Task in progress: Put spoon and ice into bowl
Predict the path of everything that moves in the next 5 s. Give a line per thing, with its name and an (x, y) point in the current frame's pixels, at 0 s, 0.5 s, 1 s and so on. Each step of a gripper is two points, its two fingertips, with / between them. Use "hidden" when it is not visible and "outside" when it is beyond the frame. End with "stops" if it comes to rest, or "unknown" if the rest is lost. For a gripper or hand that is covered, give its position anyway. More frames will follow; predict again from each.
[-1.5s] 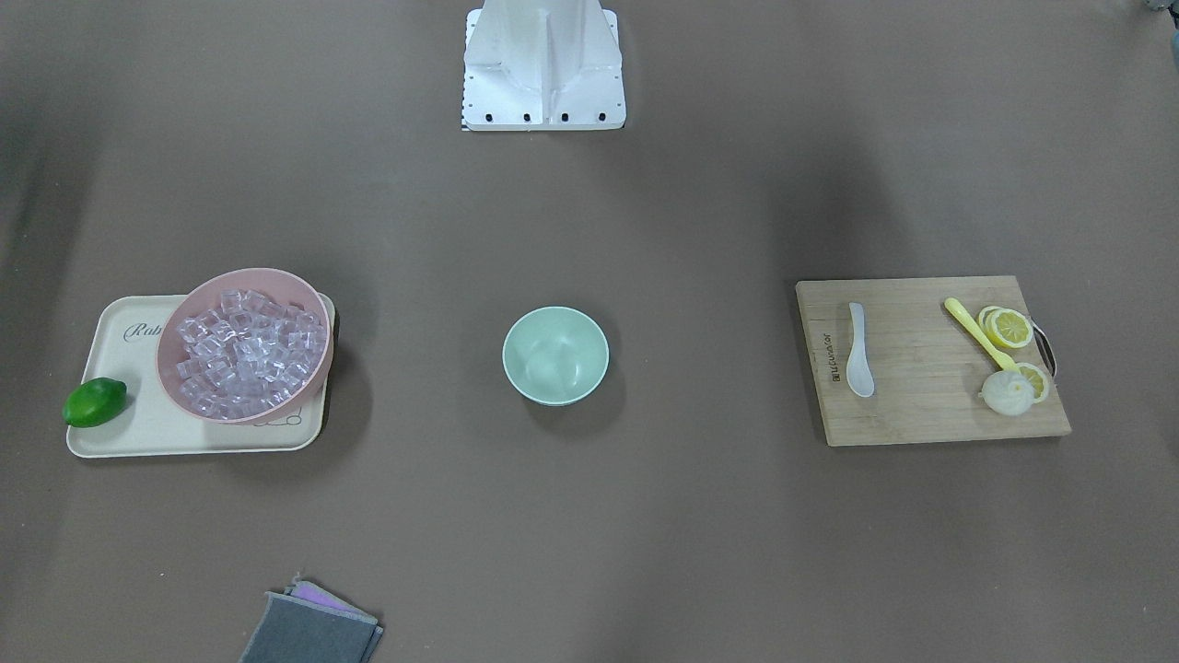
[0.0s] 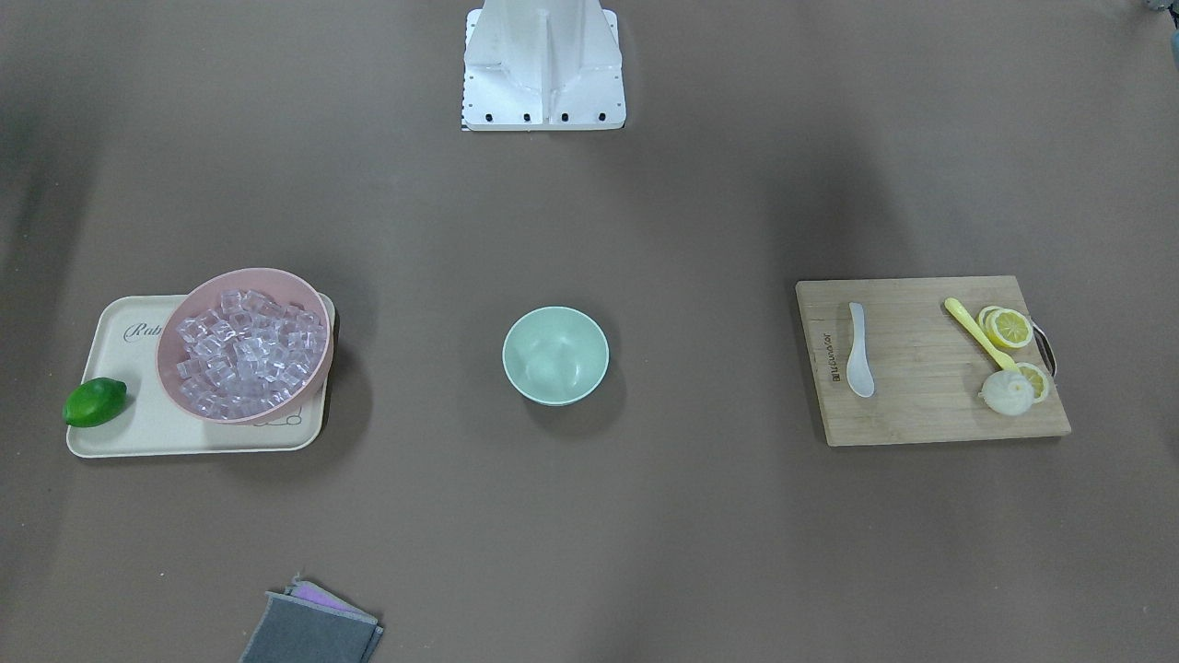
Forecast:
robot's left gripper: outside outside outside outside (1135, 317)/(1056, 310) (996, 333)/(923, 332) (914, 326)/(847, 321) (888, 331)/(832, 325) (886, 333)/(838, 328) stops

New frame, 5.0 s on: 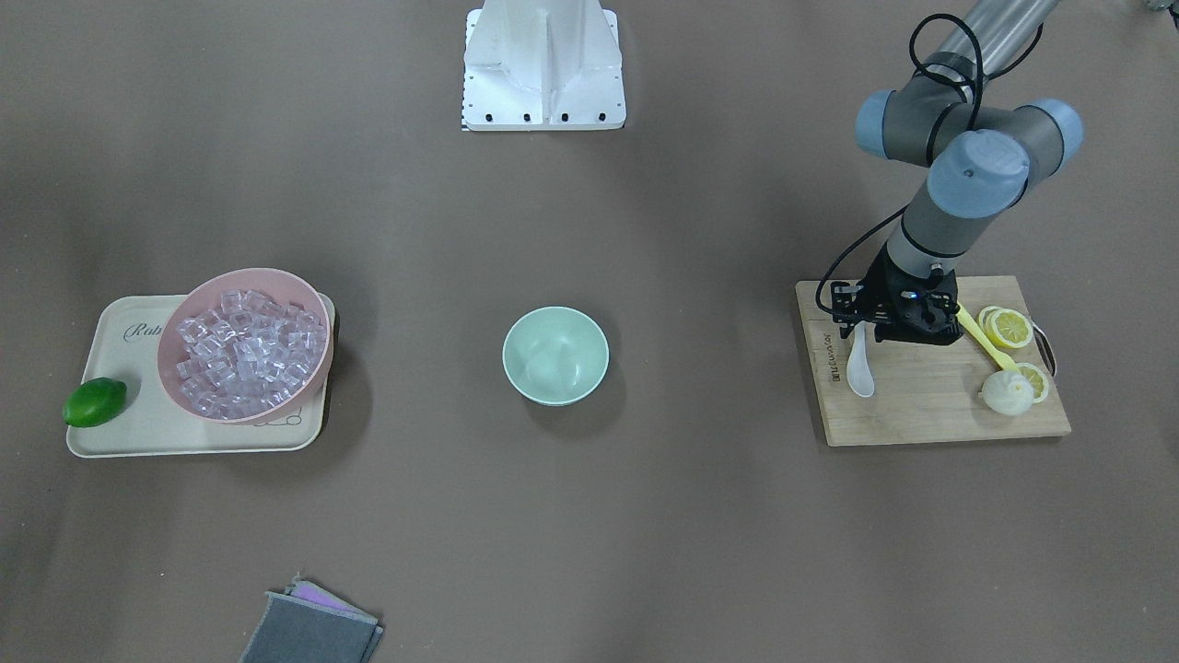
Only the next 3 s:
white spoon: (858, 355) (858, 355) (853, 357) (840, 362) (826, 367) (817, 371) (814, 372)
robot's left gripper: (877, 337)/(845, 334) (867, 337)/(851, 335) (863, 333)/(852, 331) (851, 336)/(839, 335) (824, 342)/(812, 342) (812, 345)/(800, 345) (812, 346)/(800, 346)
robot's right gripper: outside outside outside (32, 287)/outside (141, 297)/(58, 308) (212, 309)/(131, 322) (272, 336)/(195, 350)

